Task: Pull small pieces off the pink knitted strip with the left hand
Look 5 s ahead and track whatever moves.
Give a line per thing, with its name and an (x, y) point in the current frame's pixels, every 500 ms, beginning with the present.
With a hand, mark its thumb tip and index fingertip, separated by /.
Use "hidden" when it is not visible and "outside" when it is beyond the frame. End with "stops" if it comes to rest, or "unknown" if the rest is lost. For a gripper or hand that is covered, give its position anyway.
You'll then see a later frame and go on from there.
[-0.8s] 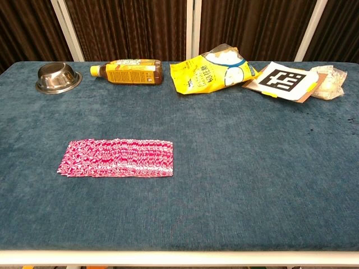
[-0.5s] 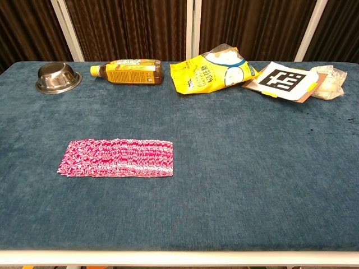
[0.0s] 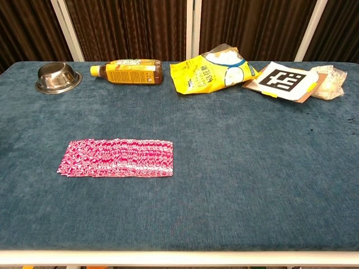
pink patterned playing card: (76, 156) (76, 156) (76, 156) (76, 156) (75, 155) (60, 146) (45, 138) (35, 134) stops
pink patterned playing card: (79, 157) (79, 157) (79, 157) (79, 157) (79, 157) (78, 156) (77, 155) (77, 155) (77, 155) (77, 155) (75, 150)
left hand: outside (0, 137)/(28, 114) (26, 163)/(58, 139) (48, 183)/(83, 157) (52, 184)/(86, 160) (39, 174)/(70, 150) (23, 164)/(52, 141) (12, 154)/(40, 132) (28, 153)/(59, 130) (55, 180)/(90, 157) (52, 175)/(85, 153)

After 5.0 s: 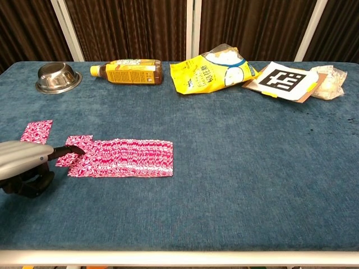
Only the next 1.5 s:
pink patterned playing card: (75, 150) (76, 138) (77, 127) (77, 121)
left hand: (52, 175)/(85, 153) (56, 159)/(86, 141) (58, 145)/(86, 129) (59, 138)/(85, 123)

